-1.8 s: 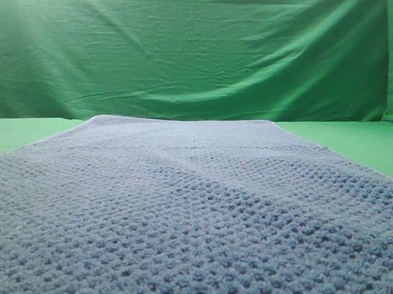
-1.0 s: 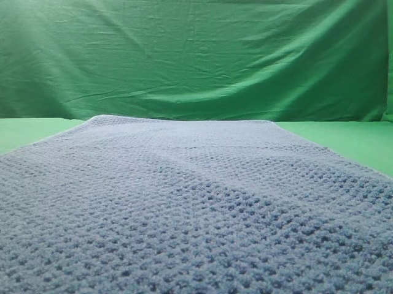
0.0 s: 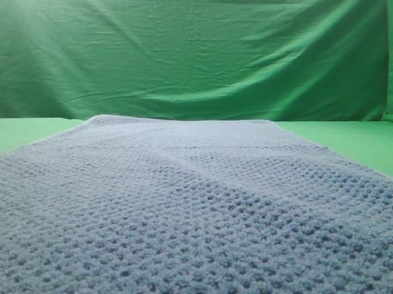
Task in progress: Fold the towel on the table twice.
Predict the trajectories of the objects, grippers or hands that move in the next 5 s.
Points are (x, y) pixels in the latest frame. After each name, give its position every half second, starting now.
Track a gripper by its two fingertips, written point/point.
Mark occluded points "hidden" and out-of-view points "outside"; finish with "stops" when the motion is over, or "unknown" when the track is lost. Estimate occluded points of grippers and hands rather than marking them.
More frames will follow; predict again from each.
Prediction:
blue knitted towel: (194, 207) (194, 207) (194, 207) (194, 207) (194, 207) (194, 207) (194, 207) (194, 207) (194, 207) (194, 207) (191, 183)
left gripper: outside outside outside outside outside (0, 66)/(5, 58) (3, 93)/(42, 86) (6, 125)/(72, 118) (8, 140)/(71, 137) (19, 146)/(65, 148) (30, 144)/(60, 149)
right gripper: outside outside outside outside outside (321, 69)/(330, 71) (293, 106)/(335, 107) (273, 142)/(342, 141) (275, 146)/(338, 146) (283, 147)/(320, 147) (291, 147)/(303, 145)

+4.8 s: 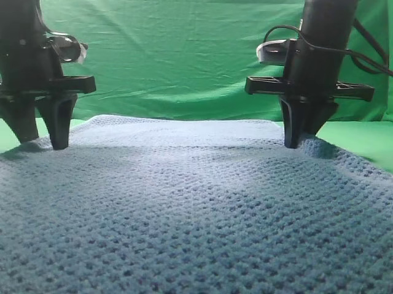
blue knitted towel: (194, 207) (189, 158) (183, 109) (186, 71) (190, 58) (196, 59) (203, 63) (200, 72) (196, 88) (196, 108) (196, 129)
left gripper: (30, 144)/(60, 149) outside outside outside outside outside outside outside outside outside (51, 81)/(60, 79)
right gripper: (291, 147)/(303, 145) outside outside outside outside outside outside outside outside outside (330, 76)/(340, 76)

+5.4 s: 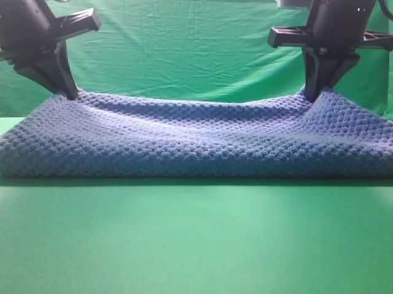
blue knitted towel: (196, 138) (198, 146) stops
left gripper: (66, 99)/(73, 99) (57, 110)/(81, 105) outside outside outside outside outside outside outside outside outside
right gripper: (310, 101)/(318, 99) (304, 110)/(327, 107) (323, 10)/(356, 11) outside outside outside outside outside outside outside outside

